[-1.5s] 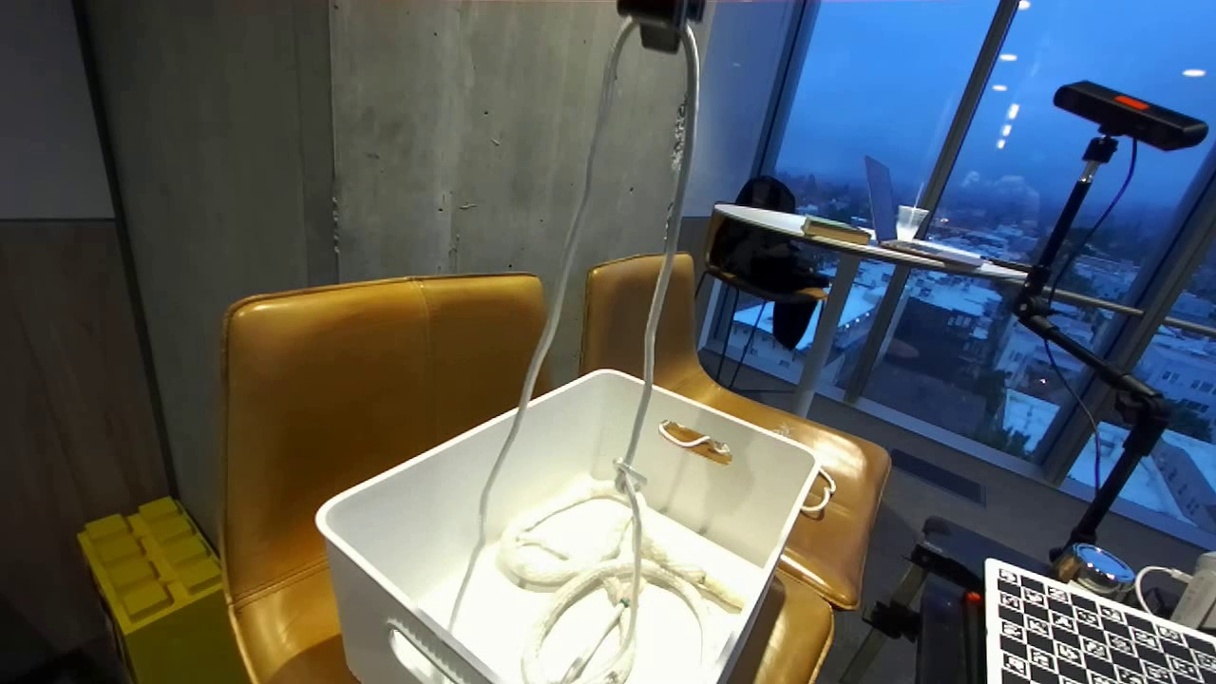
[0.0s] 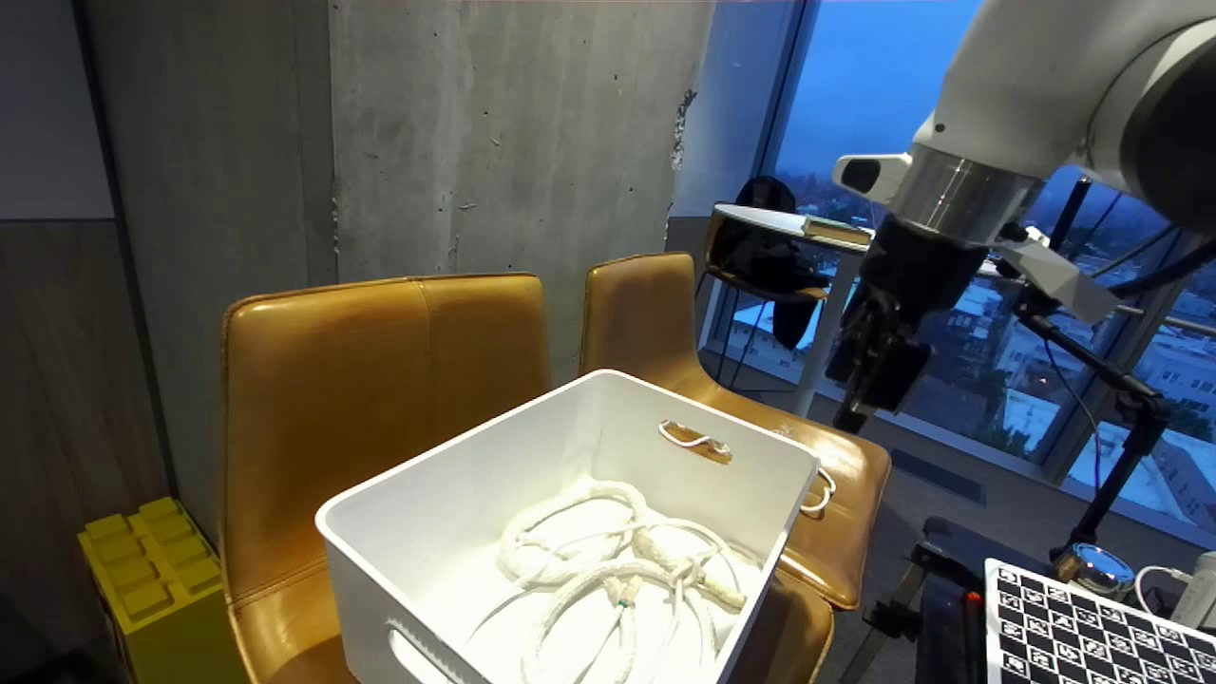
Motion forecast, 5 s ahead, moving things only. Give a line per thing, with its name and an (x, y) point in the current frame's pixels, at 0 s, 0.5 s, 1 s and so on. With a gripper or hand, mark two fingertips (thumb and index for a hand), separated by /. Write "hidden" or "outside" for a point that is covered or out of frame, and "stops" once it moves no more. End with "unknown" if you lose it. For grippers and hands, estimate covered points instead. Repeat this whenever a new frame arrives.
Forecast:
human hand: outside outside outside (1105, 412)/(1091, 424) (1080, 433)/(1065, 441) (1068, 449)/(1052, 454) (1068, 461)/(1052, 467) (1079, 468)/(1062, 475) (1091, 464)/(1074, 470) (1103, 460)/(1085, 465) (1110, 458)/(1092, 462)
gripper: (835, 379)/(843, 425) (892, 311)/(897, 345) (870, 325)/(867, 355) (785, 341)/(777, 370) (726, 364)/(713, 392) (699, 390)/(685, 417) (691, 414)/(676, 440) (689, 425)/(675, 448) (685, 445)/(680, 453) stops

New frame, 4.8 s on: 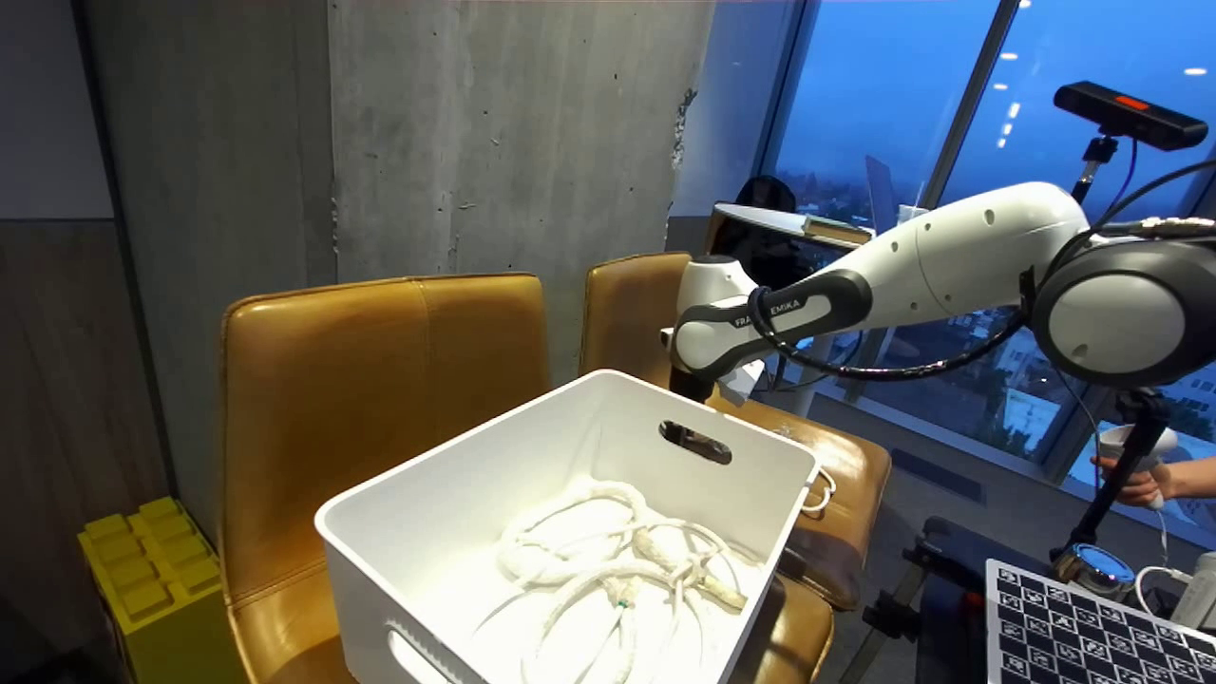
short frayed white rope: (680, 439) (673, 401) (666, 362) (660, 326) (668, 310) (676, 295) hidden hidden hidden hidden hidden
human hand: (1110, 458)/(1092, 462) outside outside outside outside outside outside outside outside (1176, 401)/(1153, 412) (1177, 431)/(1154, 444)
gripper: (683, 448)/(683, 448) (666, 412)/(666, 412) (649, 371)/(649, 371) (651, 324)/(651, 324) (648, 288)/(648, 288) (684, 309)/(685, 309) (771, 320)/(815, 385) (796, 262)/(841, 344) (844, 261)/(852, 304) (858, 303)/(854, 333) (841, 357)/(833, 385)

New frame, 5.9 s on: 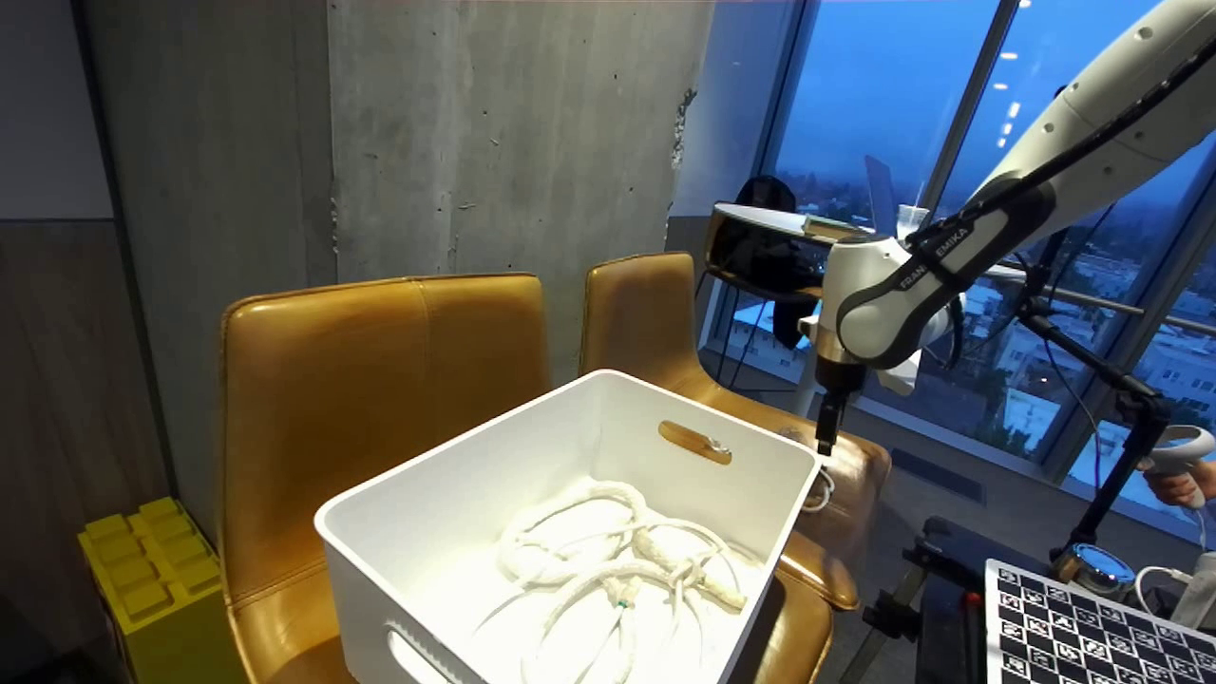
frayed white rope: (794, 477) (794, 477) (796, 477) (807, 478) (813, 467) (797, 406) (782, 345) (751, 295) (693, 266) (665, 222) (647, 215)
human hand: (1170, 460)/(1146, 477) (1165, 470)/(1143, 485) (1176, 481)/(1153, 492) (1183, 451)/(1160, 459) (1195, 420)/(1172, 426) outside outside outside outside outside outside
gripper: (836, 422)/(826, 450) (823, 446)/(812, 474) (822, 459)/(815, 475) (830, 476)/(830, 476) (838, 455)/(838, 455) (833, 368)/(833, 368) (818, 266)/(818, 266) (780, 233)/(780, 233) (724, 168)/(724, 168) (704, 122)/(704, 122) (698, 135)/(698, 135)

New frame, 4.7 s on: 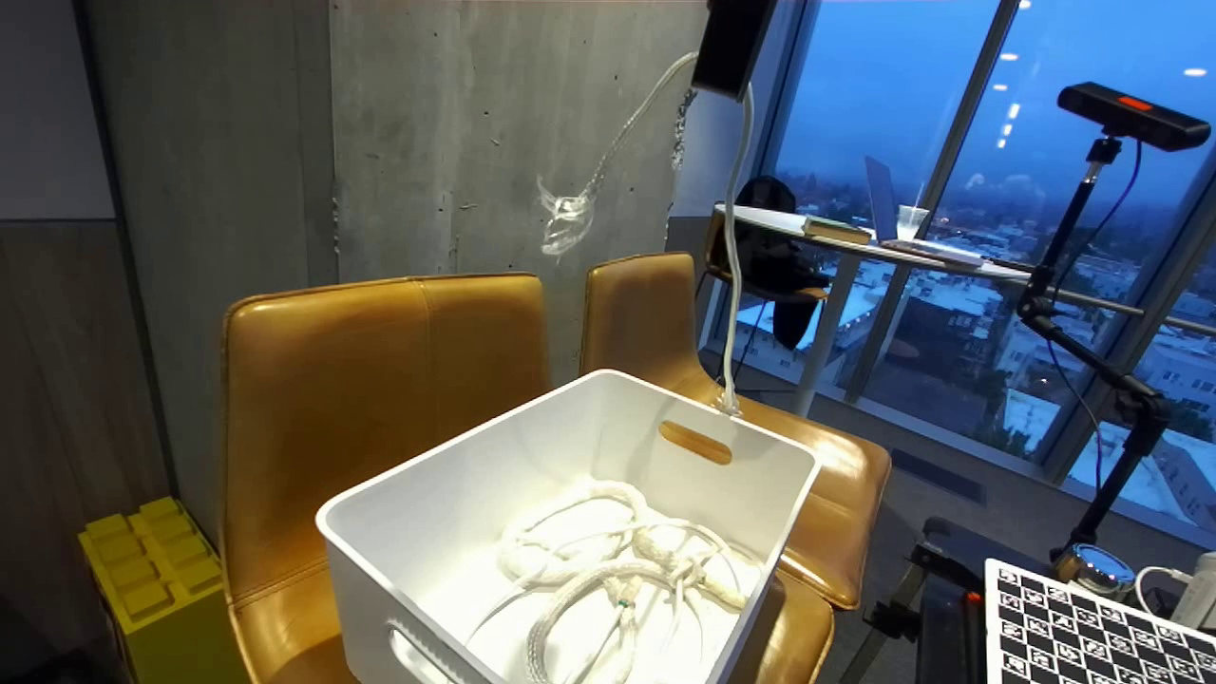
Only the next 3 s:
frayed white rope: (656, 207) (643, 220) (626, 286) (632, 346) (633, 458) (619, 552) (619, 562)
gripper: (703, 121)/(703, 121) (690, 135)/(690, 135) (669, 134)/(669, 134) (683, 212)/(683, 212) (706, 262)/(706, 266) (731, 275)/(736, 319) (721, 269)/(730, 329)

